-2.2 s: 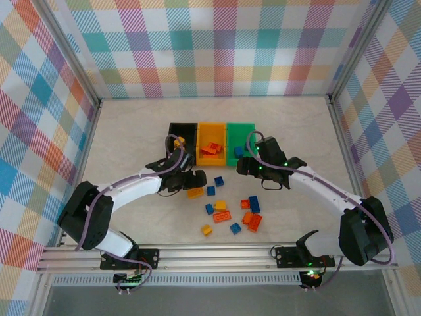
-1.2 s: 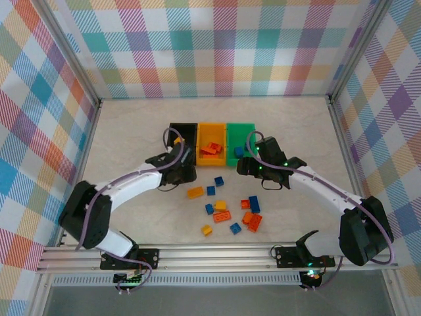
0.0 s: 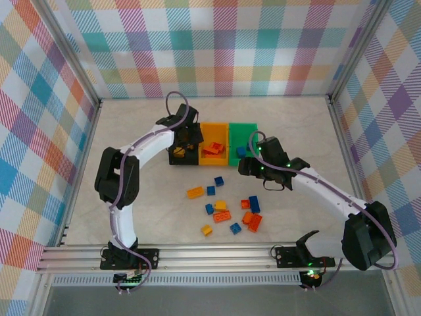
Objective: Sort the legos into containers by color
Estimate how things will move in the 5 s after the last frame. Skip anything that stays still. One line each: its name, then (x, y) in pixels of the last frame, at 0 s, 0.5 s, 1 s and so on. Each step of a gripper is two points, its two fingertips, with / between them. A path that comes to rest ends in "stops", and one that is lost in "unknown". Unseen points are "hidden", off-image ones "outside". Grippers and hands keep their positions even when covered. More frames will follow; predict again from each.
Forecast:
long blue brick: (254, 204) (254, 204) (255, 204) (255, 204) (259, 205) (257, 192) hidden hidden hidden (243, 144) (243, 144)
robot's left gripper: (179, 143)/(197, 138) (181, 160)/(202, 153) (177, 170)/(198, 164) (178, 171)/(199, 164) (177, 171)/(199, 165) (177, 171)/(199, 165) (175, 179)/(196, 173) (175, 181)/(196, 175) (196, 188)/(217, 190) (203, 191)/(218, 195) (205, 190)/(212, 192)
robot's right gripper: (242, 167)/(258, 169) (250, 193)/(264, 194) (252, 201)/(264, 201) (251, 199)/(267, 200) (255, 201)/(267, 202) (257, 203)/(265, 203) (242, 145)/(248, 146) (236, 139)/(250, 140) (236, 146)/(252, 148) (243, 156)/(259, 158) (246, 154)/(262, 157)

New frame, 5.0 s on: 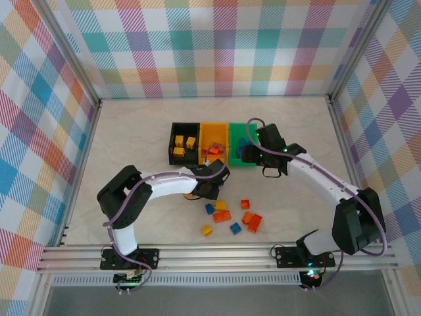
long yellow brick: (191, 189) (191, 189) (191, 189) (191, 189) (191, 189) (191, 189) hidden hidden hidden (186, 146) hidden
robot's left gripper: (205, 190)/(212, 192) (219, 172)/(226, 174) (236, 143)/(243, 143) (234, 137)/(252, 137) (208, 154)/(231, 153) (181, 180)/(204, 179) (183, 188)/(195, 190) (183, 175)/(191, 175) (180, 137)/(186, 135) (176, 139)/(195, 134) (181, 165)/(203, 161)
robot's right gripper: (246, 154)/(262, 157) (254, 157)/(269, 161) (257, 160)/(273, 164) (257, 159)/(274, 164) (246, 170)/(262, 172) (238, 179)/(253, 180) (239, 179)/(255, 179) (239, 178)/(255, 179) (240, 179)/(255, 179) (240, 180)/(256, 181) (238, 199)/(255, 198)

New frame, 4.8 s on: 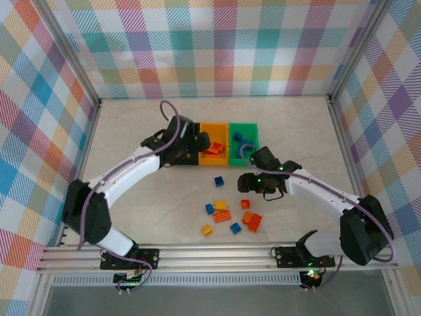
small red-orange brick: (245, 204) (245, 204) (233, 179) (222, 154) (215, 139) (215, 138) (215, 138) (215, 138) (215, 138) (215, 138) hidden
long red-orange brick: (222, 217) (222, 217) (222, 217) (222, 217) (222, 217) (222, 217) (222, 217) (222, 217) (222, 217) (220, 200) (213, 158)
robot's left gripper: (182, 146)/(204, 141) (171, 183)/(193, 178) (166, 188)/(188, 182) (165, 189)/(187, 183) (163, 191)/(185, 185) (166, 191)/(188, 185) (165, 193)/(186, 186) stops
robot's right gripper: (241, 187)/(257, 187) (239, 205)/(252, 204) (238, 196)/(246, 195) (210, 144)/(218, 144) (209, 138)/(224, 137) (240, 195)/(256, 193) (219, 220)/(236, 212) (212, 216)/(231, 209) (216, 218)/(232, 211) (222, 208)/(236, 203) (209, 144)/(223, 142)

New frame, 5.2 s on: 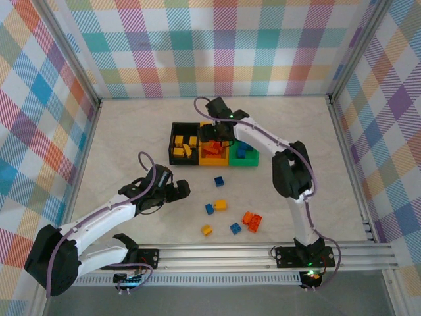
small blue brick: (209, 209) (209, 209) (209, 209) hidden hidden hidden hidden hidden (235, 155) stops
robot's left gripper: (164, 195)/(185, 189) (172, 190)/(193, 187) (197, 199)/(212, 201) (202, 205)/(214, 208) (202, 206)/(210, 208) (218, 182)/(223, 183) (235, 146)/(239, 146) (231, 144)/(248, 144) (208, 167)/(229, 166) (195, 179)/(216, 178) (191, 181)/(212, 179)
robot's right gripper: (204, 137)/(220, 136) (207, 137)/(224, 135) (229, 156)/(247, 155) (238, 156)/(256, 157) (240, 155)/(258, 156) (246, 160)/(265, 161) (250, 162)/(269, 164) (251, 164)/(270, 167) (244, 197)/(261, 198) (246, 230)/(266, 229) (246, 227)/(263, 226)

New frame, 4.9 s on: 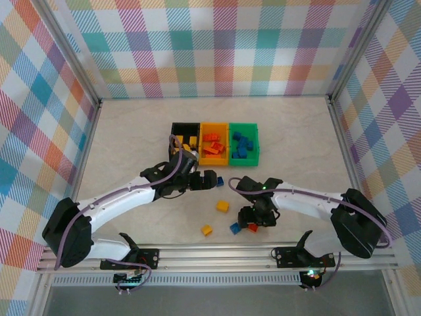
long red-orange brick: (255, 223) (259, 224) (240, 192) (221, 161) (209, 142) stops
small red-orange brick: hidden (248, 215) (242, 213) (235, 211) (232, 209) (232, 209) (232, 209) (232, 209) hidden (235, 213) (237, 217)
robot's left gripper: (191, 181)/(213, 179) (189, 179)/(211, 177) (176, 181)/(198, 178) (169, 186)/(192, 182) (170, 187)/(193, 184) (208, 194)/(226, 198) (231, 201)/(242, 206) (231, 206)/(242, 212) (234, 207)/(246, 215) (231, 204)/(244, 213) (236, 210)/(245, 218)
robot's right gripper: (244, 227)/(262, 225) (253, 226)/(263, 225) (246, 203)/(253, 202) (214, 146)/(222, 146) (210, 139)/(225, 138) (236, 161)/(252, 161) (253, 168)/(269, 171) (259, 166)/(275, 169) (261, 166)/(277, 171) stops

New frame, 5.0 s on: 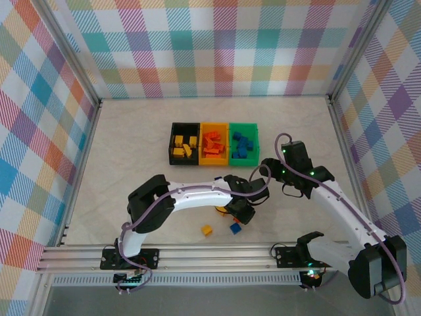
small red-orange brick: (237, 217) hidden hidden hidden (219, 141) (220, 141) (220, 141) (220, 141) (220, 141) hidden hidden
yellow brick: (222, 209) (221, 208) (221, 208) (221, 208) (221, 208) (221, 208) (221, 208) hidden hidden hidden (178, 145)
robot's left gripper: (236, 210)/(245, 217) (236, 213)/(242, 218) (234, 204)/(239, 208) (212, 138)/(218, 139) (215, 134)/(223, 134) (205, 140)/(226, 138) (175, 171)/(198, 167) (161, 176)/(184, 170) (154, 179)/(177, 172) (154, 185)/(177, 177) (159, 187)/(182, 181)
robot's right gripper: (264, 167)/(280, 172) (266, 166)/(282, 171) (266, 165)/(282, 171) (264, 164)/(280, 169) (260, 168)/(275, 172) (244, 175)/(260, 178) (214, 200)/(229, 194) (217, 210)/(226, 206) (198, 180)/(204, 177) (184, 141)/(190, 140) (181, 141)/(195, 137)

